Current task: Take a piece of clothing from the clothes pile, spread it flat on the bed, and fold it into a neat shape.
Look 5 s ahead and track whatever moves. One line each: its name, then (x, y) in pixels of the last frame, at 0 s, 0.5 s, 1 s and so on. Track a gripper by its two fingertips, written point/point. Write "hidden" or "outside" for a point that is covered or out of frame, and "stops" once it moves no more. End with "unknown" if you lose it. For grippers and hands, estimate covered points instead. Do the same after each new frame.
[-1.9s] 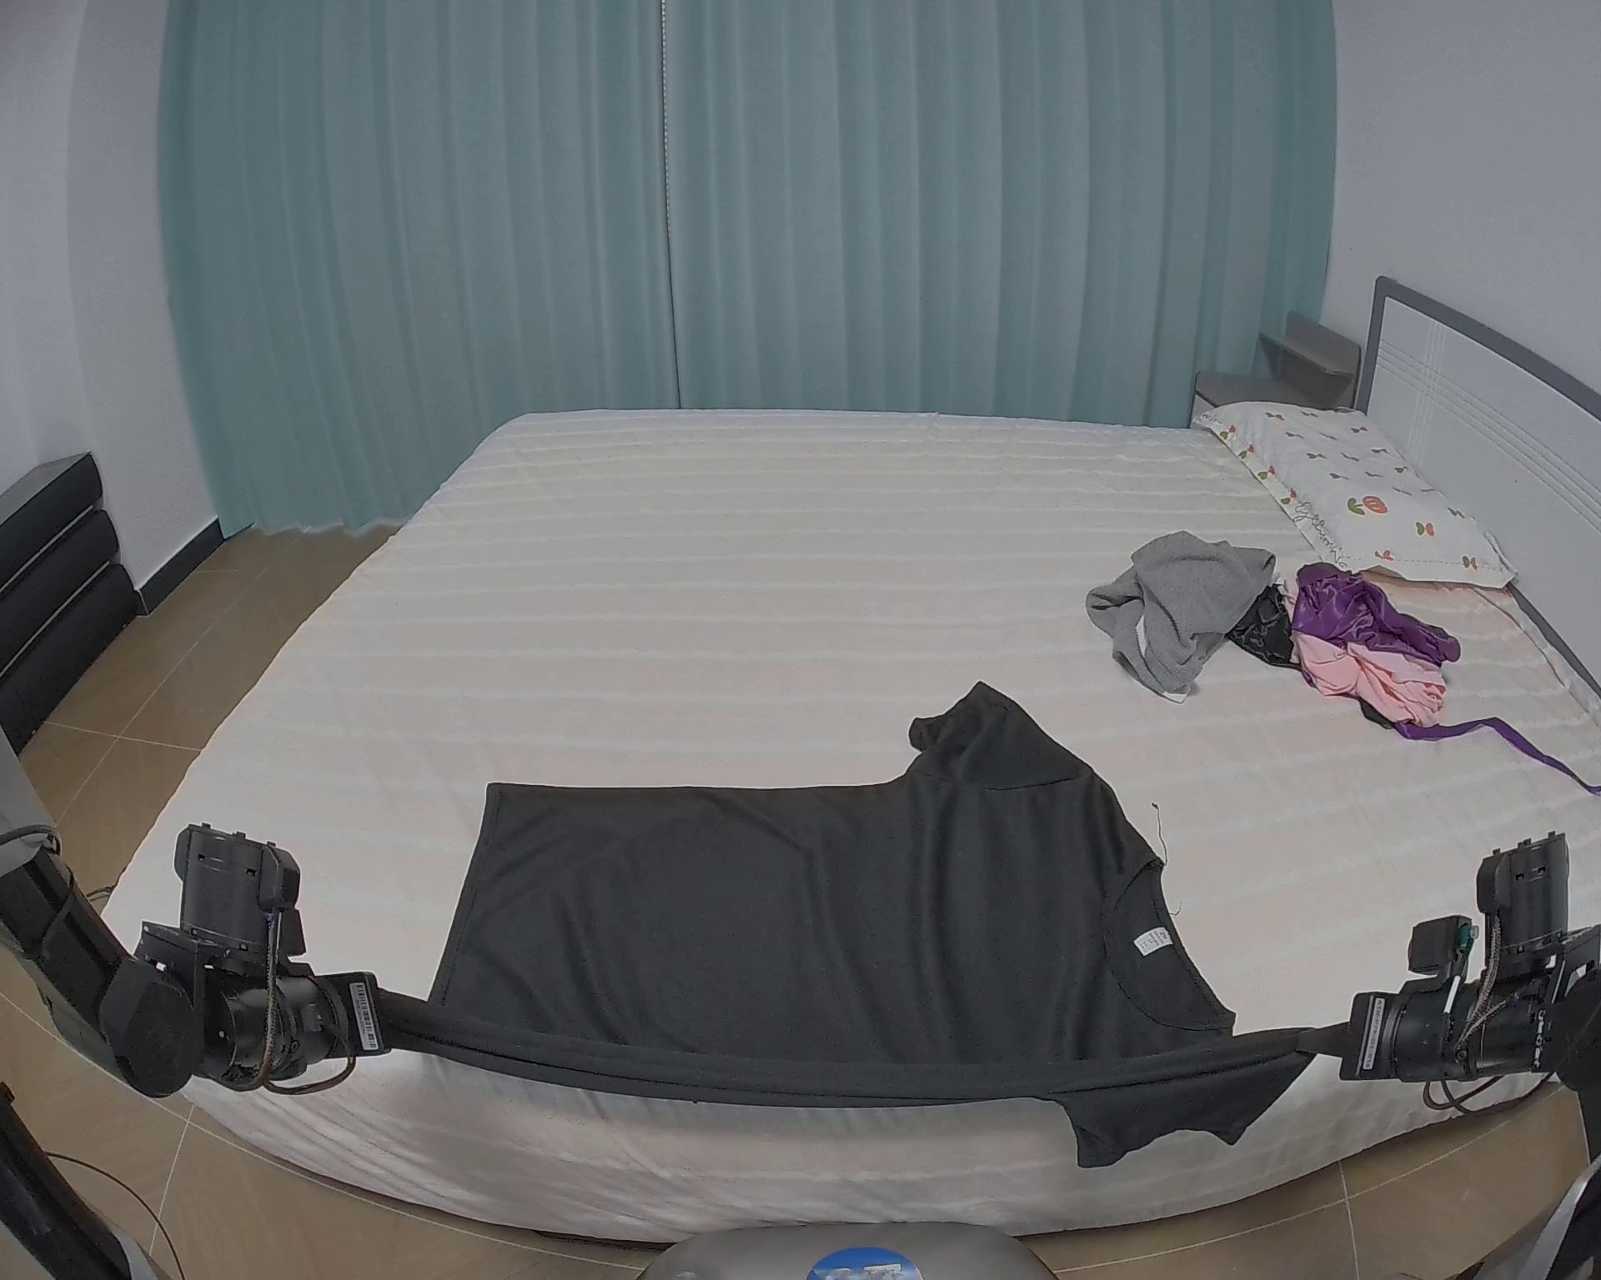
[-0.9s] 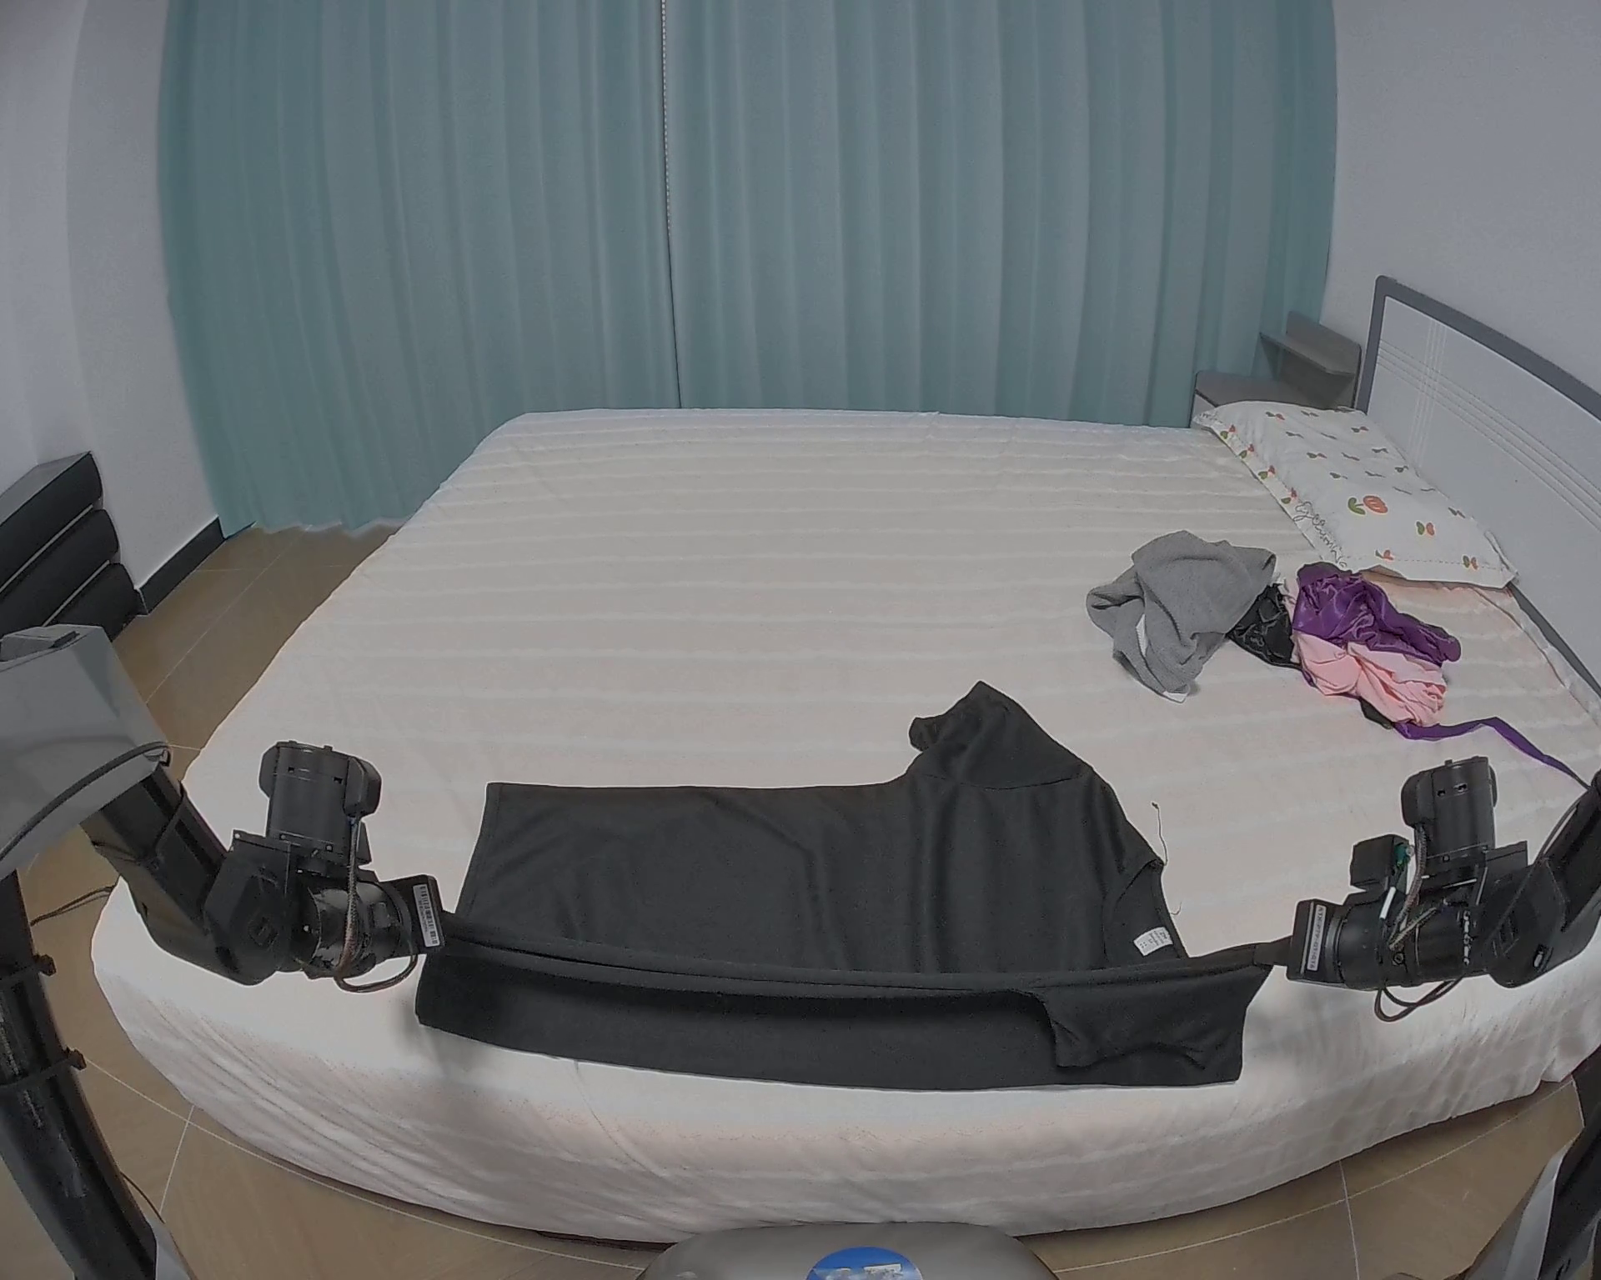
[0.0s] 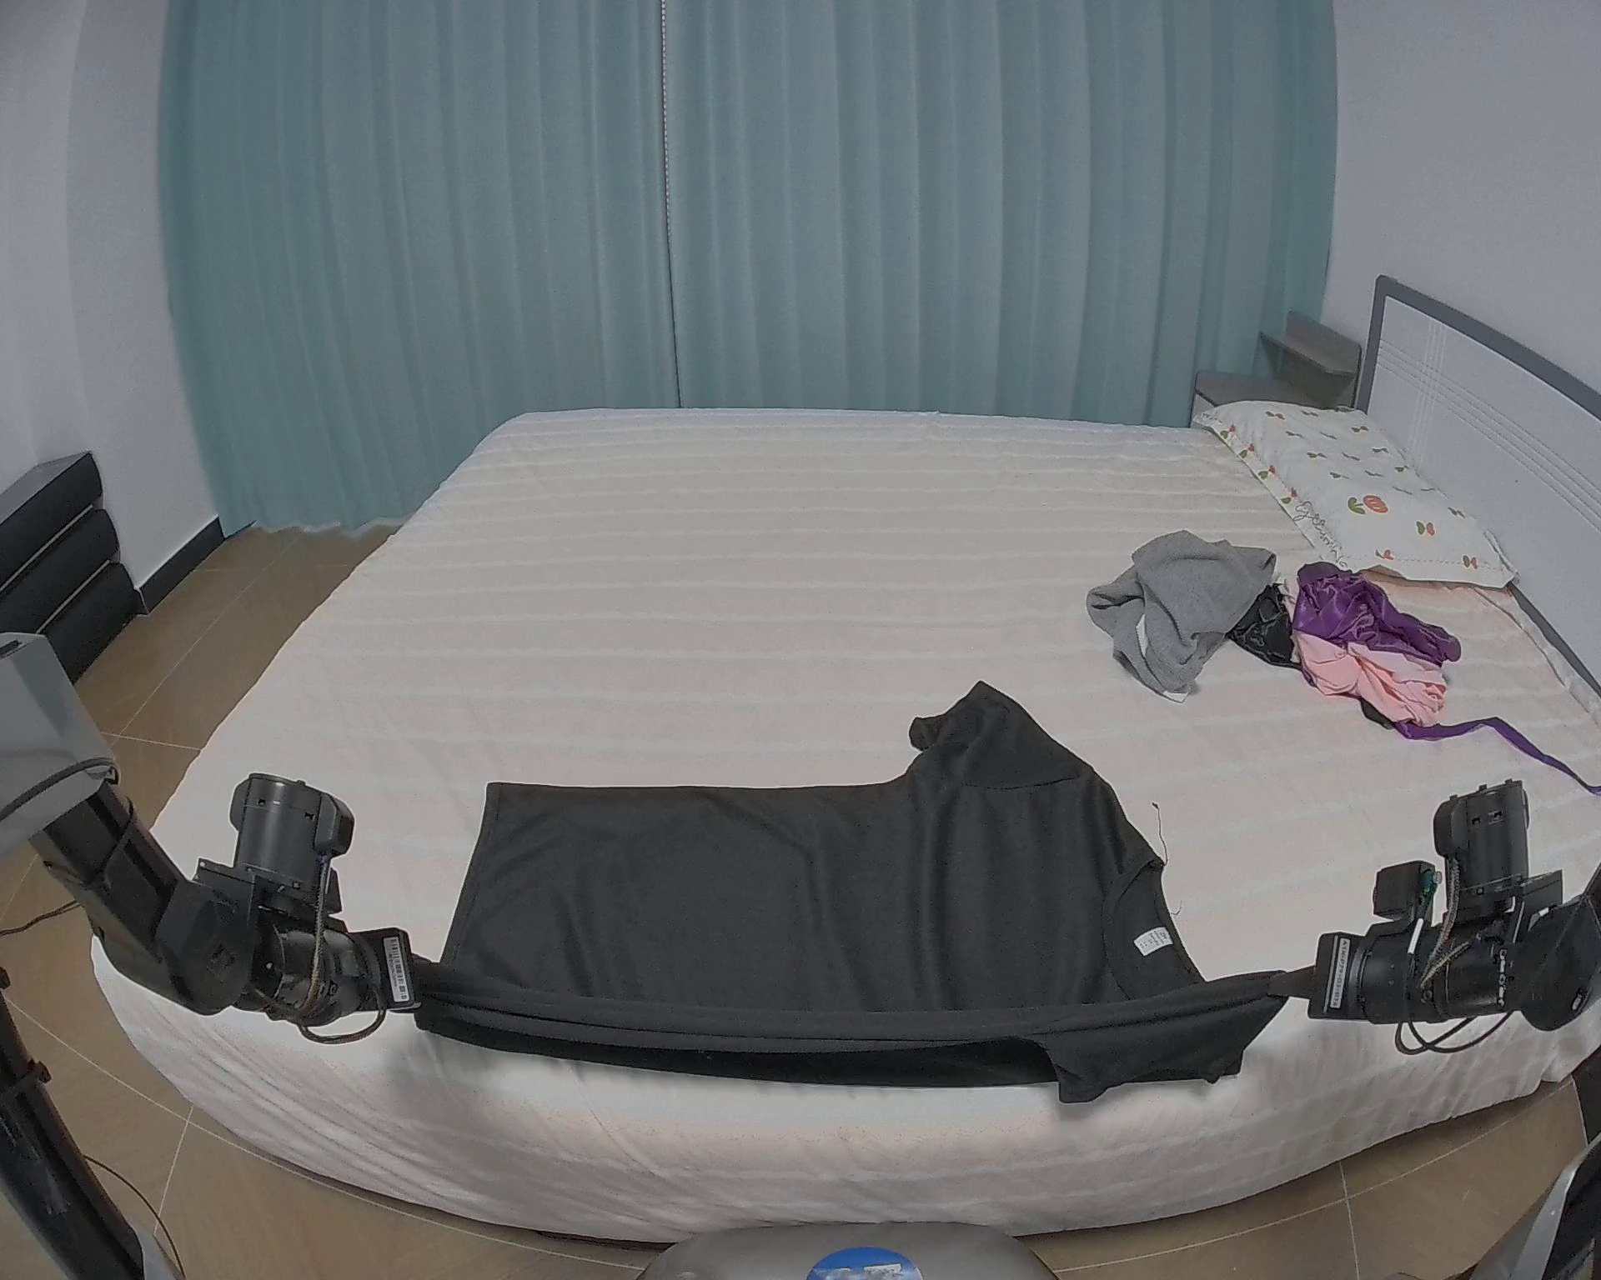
black T-shirt: (845, 922) (848, 930) (845, 924) (843, 921) (843, 922) (836, 924) (819, 927) stops
robot's left gripper: (379, 984)/(386, 983) (373, 993)/(380, 992) (409, 936)/(415, 935) (456, 914)/(462, 913) (423, 927)/(519, 896) (424, 949)/(508, 888) (425, 955)/(510, 893) (415, 934)/(496, 868) (410, 947)/(490, 887) (434, 961)/(516, 906) (460, 926)/(464, 922)
robot's right gripper: (1277, 987)/(1281, 987) (1287, 1012)/(1291, 1013) (1254, 977)/(1258, 978) (1210, 953)/(1214, 955) (1148, 925)/(1228, 959) (1171, 904)/(1246, 956) (1159, 905)/(1228, 962) (1147, 926)/(1217, 980) (1121, 949)/(1197, 998) stops

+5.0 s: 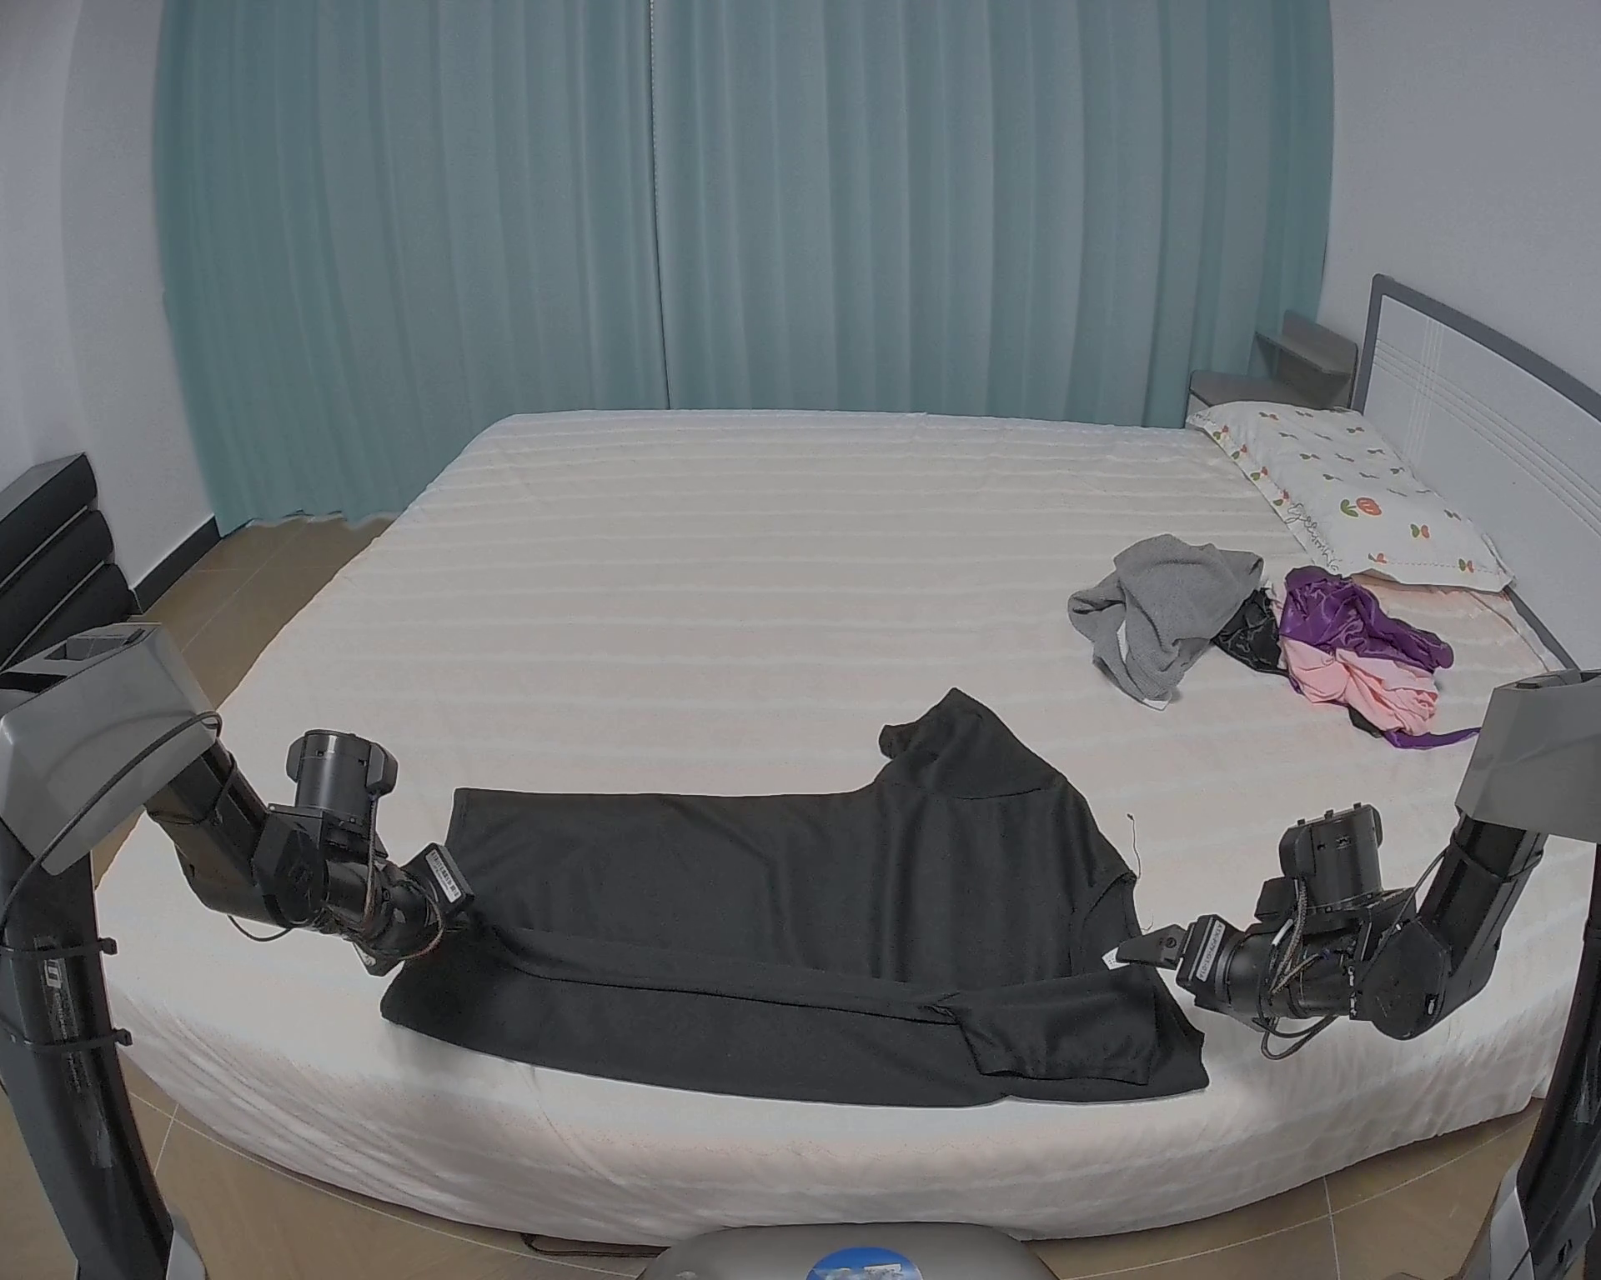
robot's left gripper: (460, 926)/(464, 922) (449, 909)/(453, 905) (447, 901)/(451, 898) (445, 901)/(450, 897) (436, 877)/(440, 873) (407, 919)/(471, 844) (435, 928)/(509, 861) (466, 907)/(471, 902) (430, 894)/(434, 889) (401, 897)/(406, 892) (371, 912)/(376, 908)
robot's right gripper: (1121, 955)/(1198, 999) (1109, 962)/(1189, 989) (1102, 981)/(1157, 995) (1139, 976)/(1144, 977) (1148, 970)/(1152, 971) (1147, 972)/(1151, 974) (1145, 975)/(1150, 976) (1147, 974)/(1152, 975) (1165, 948)/(1169, 949) (1186, 951)/(1190, 952) (1209, 968)/(1213, 969)

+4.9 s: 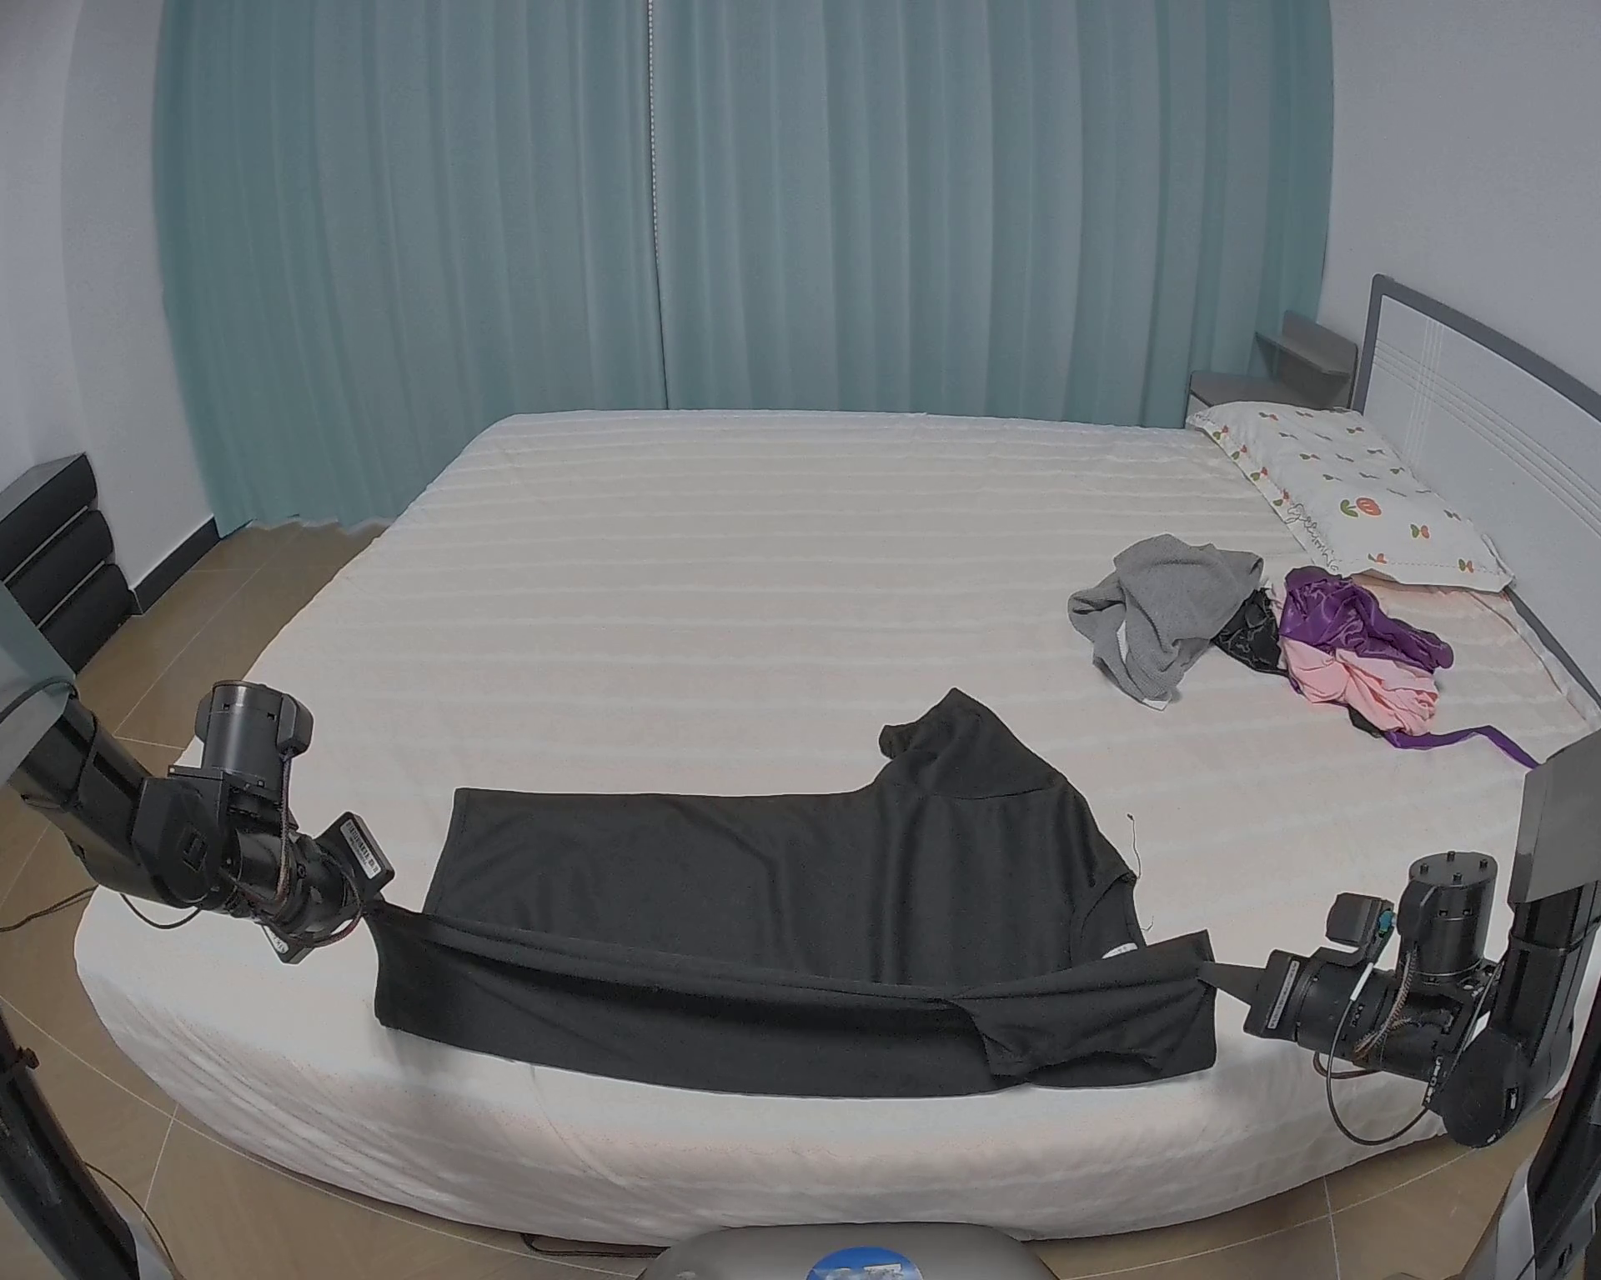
black T-shirt: (810, 932) (808, 937) (812, 946) (812, 946) (808, 942) (808, 940) (808, 940) (808, 940) (810, 980) (810, 991) (810, 993)
robot's left gripper: (373, 907)/(378, 902) (364, 937)/(369, 933) (352, 969)/(358, 966) (356, 976)/(362, 973) (384, 938)/(390, 934) (419, 939)/(424, 936) (404, 963)/(476, 915) (392, 949)/(466, 878) (399, 931)/(465, 850) (401, 875)/(466, 795) (432, 827)/(505, 776)
robot's right gripper: (1205, 970)/(1209, 971) (1215, 969)/(1219, 970) (1232, 1024)/(1236, 1024) (1234, 1026)/(1238, 1026) (1193, 967)/(1197, 968) (1165, 964)/(1170, 965) (1137, 967)/(1163, 973) (1121, 930)/(1192, 963) stops

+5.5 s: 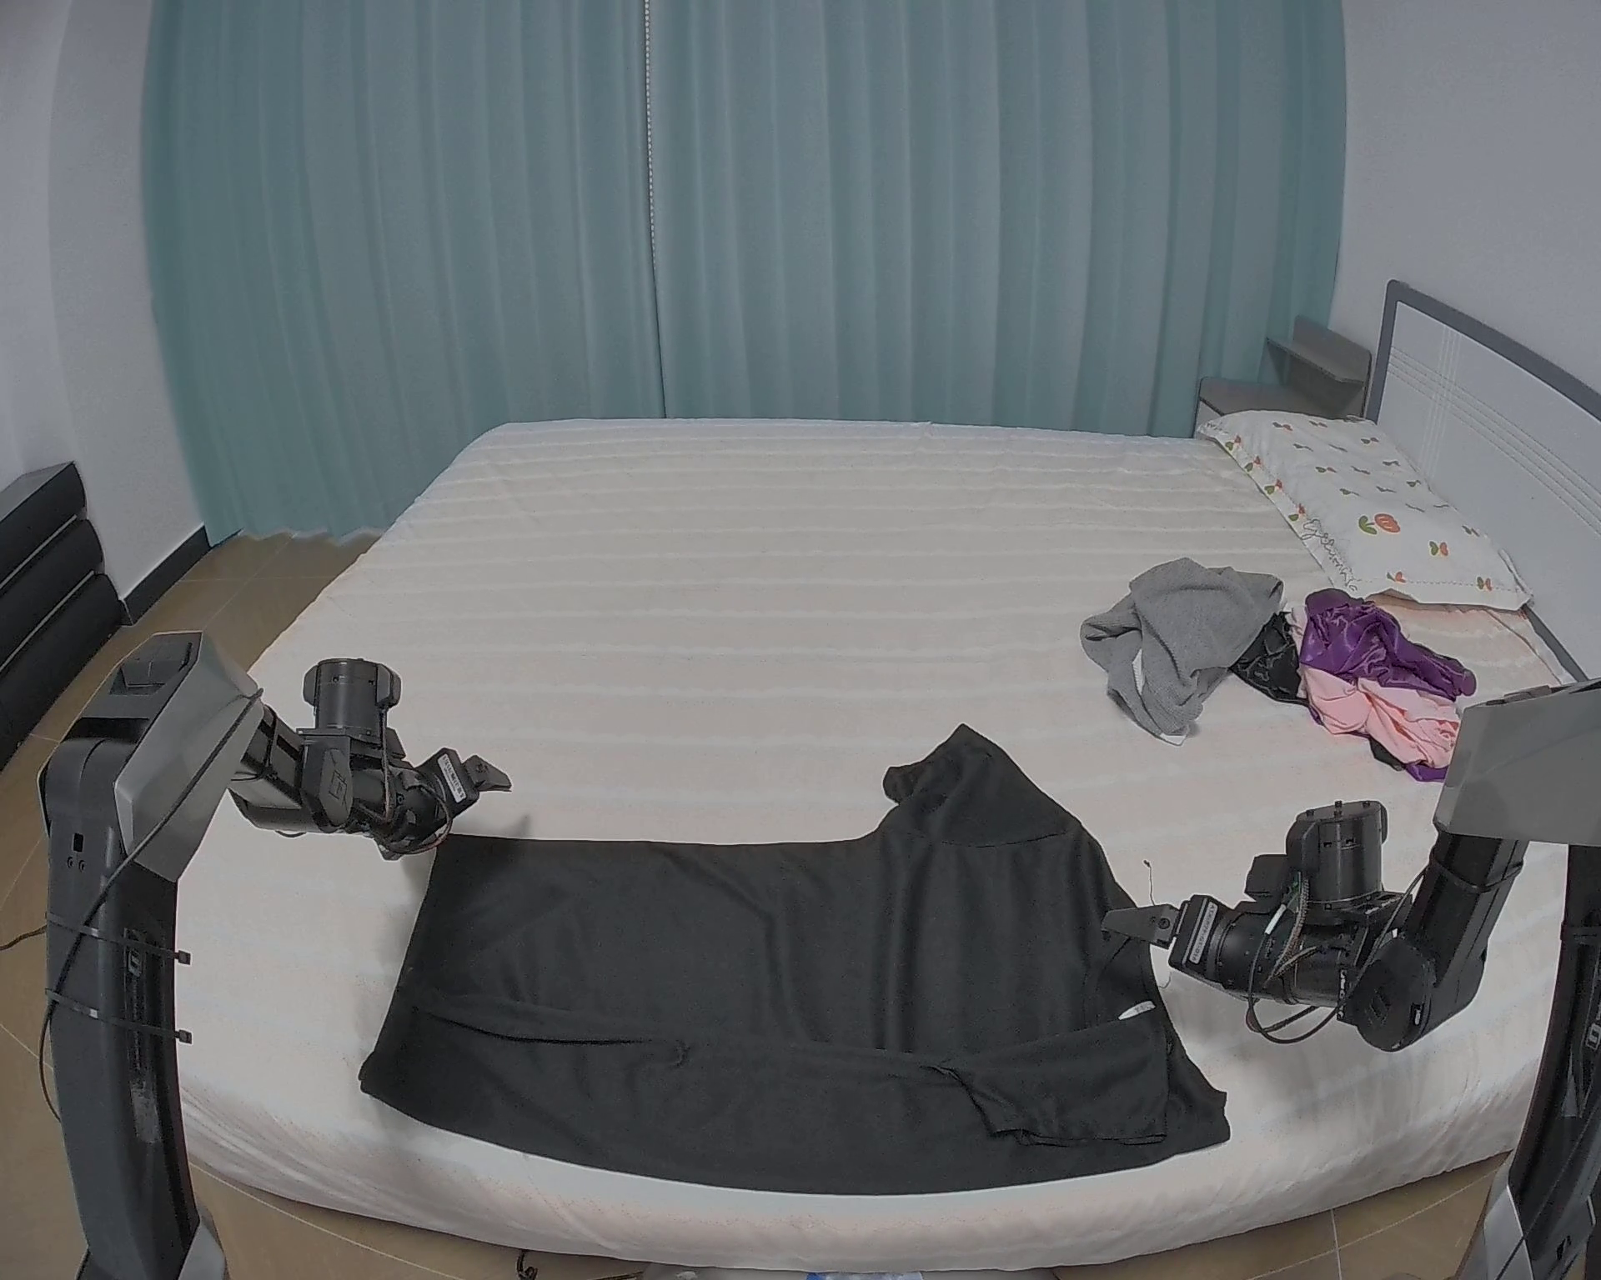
robot's left gripper: (436, 837)/(506, 788) (463, 821)/(472, 813) (449, 806)/(452, 803) (449, 807)/(452, 803) (426, 841)/(490, 781) (446, 839)/(481, 807) (454, 821)/(457, 818) (453, 821)/(457, 818) (449, 817)/(452, 813) (428, 794)/(432, 790) (417, 787)/(421, 783)
robot's right gripper: (1108, 922)/(1179, 958) (1107, 892)/(1177, 930) (1071, 808)/(1141, 850) (1045, 784)/(1116, 826) (1043, 785)/(1111, 828) (1038, 783)/(1107, 826) (1033, 774)/(1101, 815) (1060, 809)/(1065, 812) (1076, 788)/(1079, 790) (1091, 776)/(1095, 779) (1099, 769)/(1103, 772)

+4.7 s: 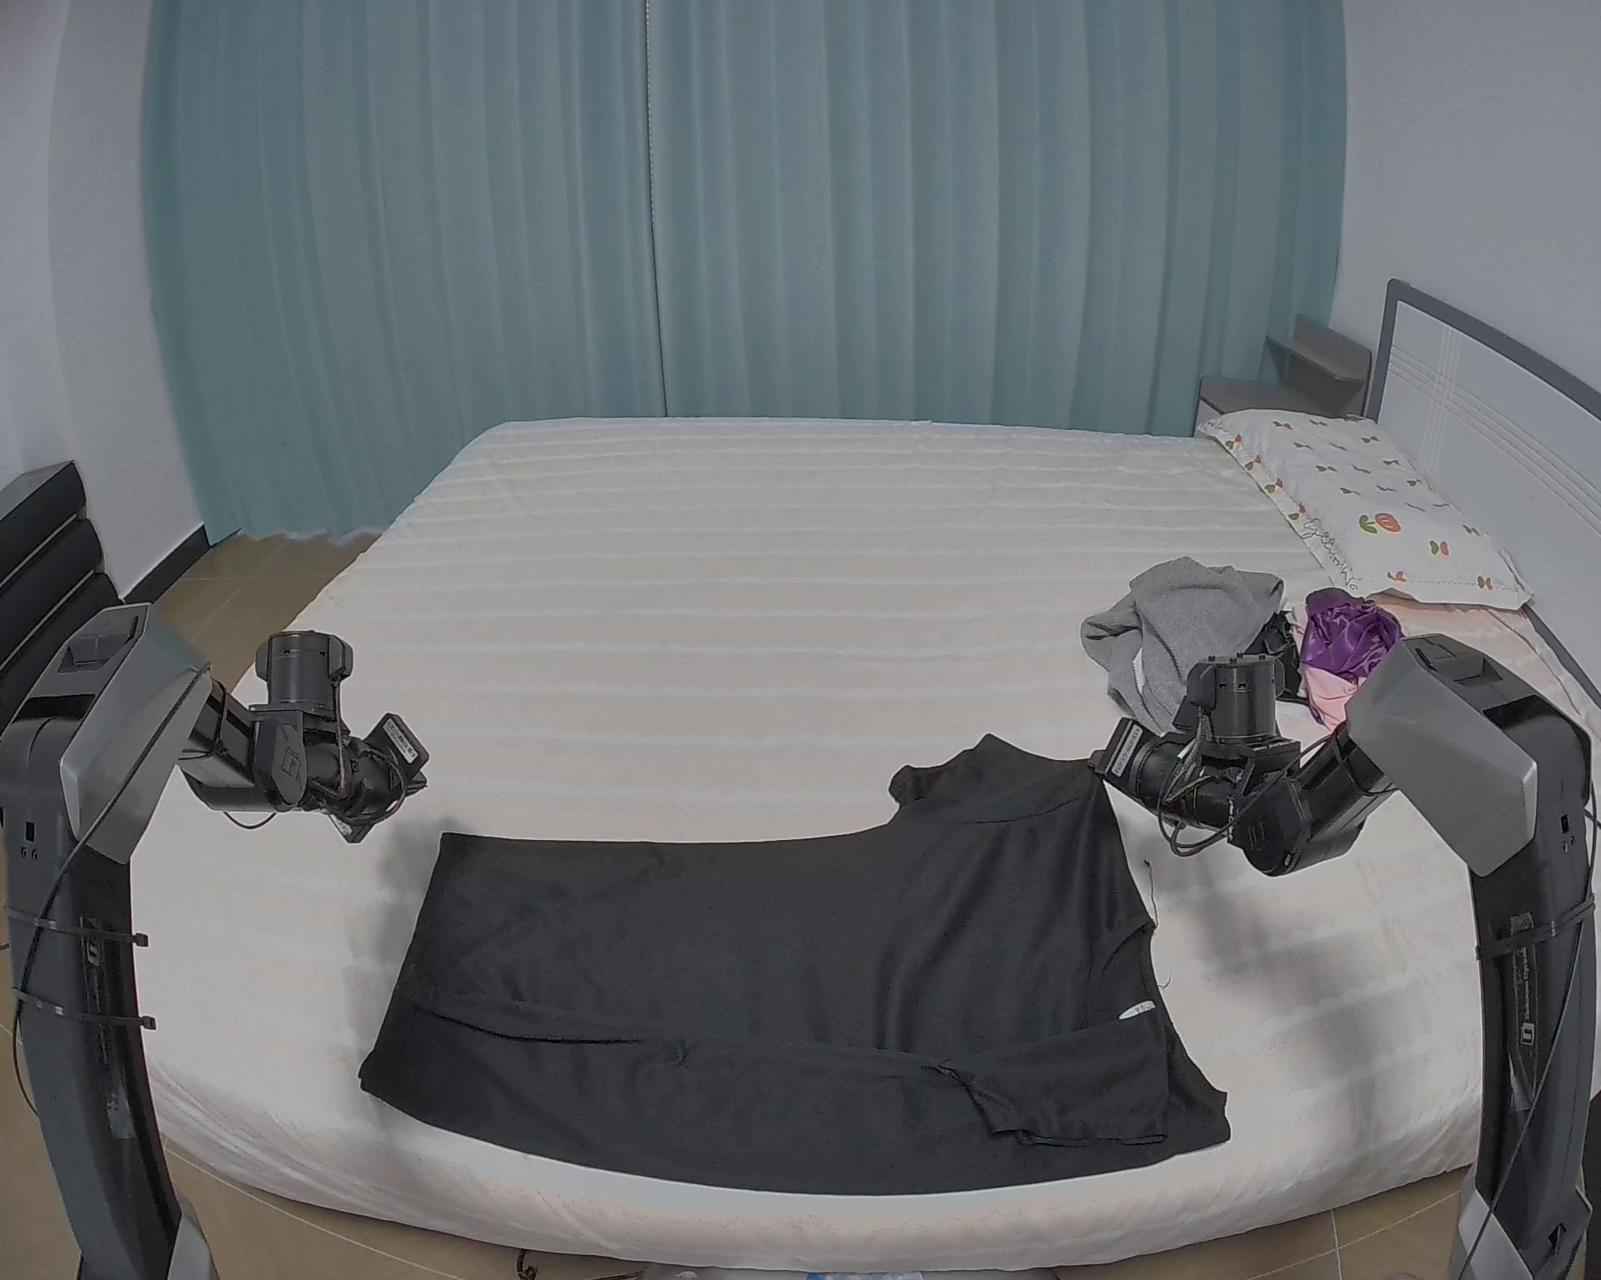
robot's left gripper: (419, 787)/(422, 783) (434, 784)/(445, 772) (442, 835)/(507, 779) (469, 827)/(480, 818) (455, 817)/(458, 814) (433, 801)/(436, 797) (429, 790)/(432, 786) (426, 790)/(429, 786) (415, 788)/(418, 784) (418, 785)/(421, 781) (412, 806)/(416, 802)
robot's right gripper: (1097, 761)/(1100, 764) (1094, 779)/(1097, 782) (1091, 788)/(1095, 791) (1091, 789)/(1095, 792) (1095, 785)/(1099, 787) (1099, 770)/(1103, 772) (1104, 760)/(1107, 763) (1110, 769)/(1113, 772) (1119, 777)/(1123, 780) (1110, 784)/(1113, 787) (1125, 824)/(1128, 827)

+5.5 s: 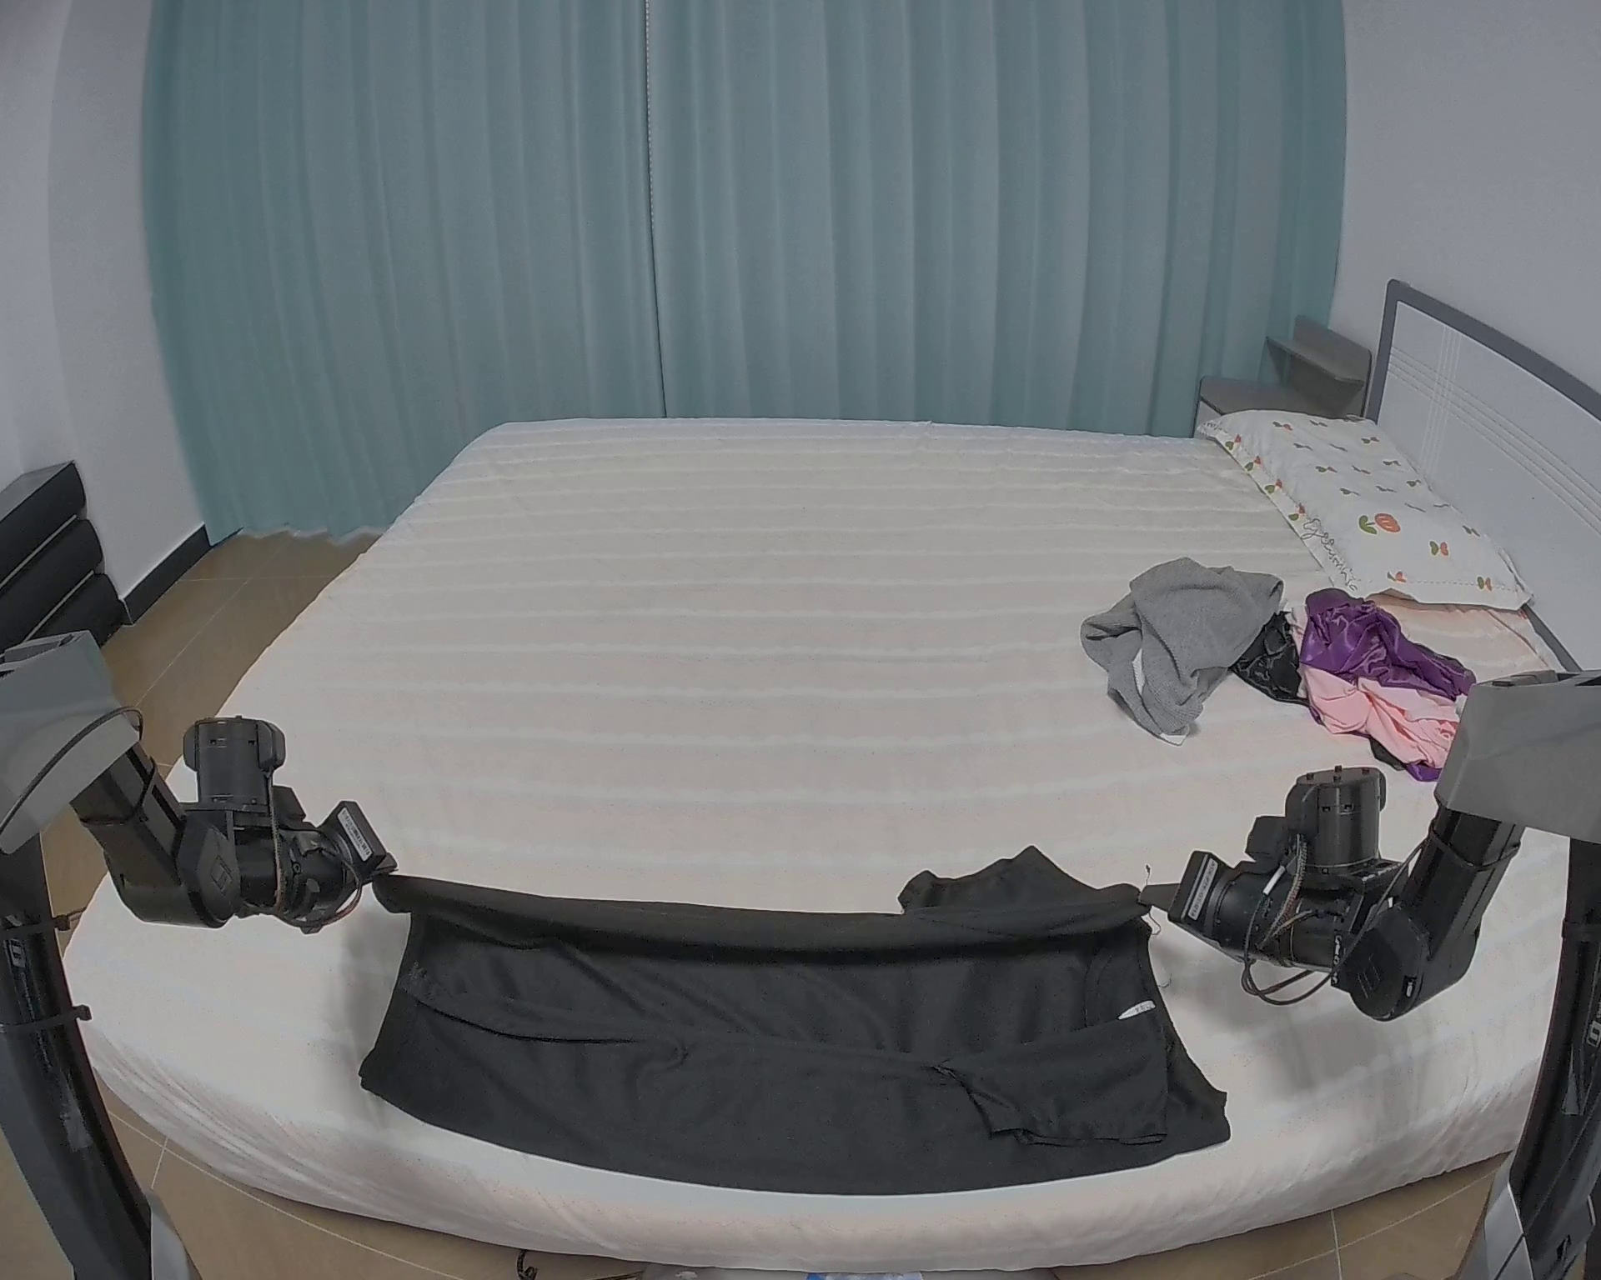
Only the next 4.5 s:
robot's left gripper: (390, 868)/(393, 864) (378, 911)/(382, 908) (379, 951)/(383, 948) (349, 978)/(419, 928) (372, 924)/(442, 871) (408, 912)/(420, 903) (406, 899)/(409, 896) (404, 892)/(408, 888) (400, 896)/(410, 886) (388, 947)/(460, 897)
robot's right gripper: (1146, 894)/(1150, 896) (1167, 945)/(1170, 947) (1173, 989)/(1177, 990) (1130, 976)/(1204, 998) (1130, 929)/(1201, 961) (1114, 923)/(1187, 955) (1097, 916)/(1157, 940) (1139, 893)/(1145, 896) (1113, 887)/(1166, 915) (1099, 882)/(1172, 920)

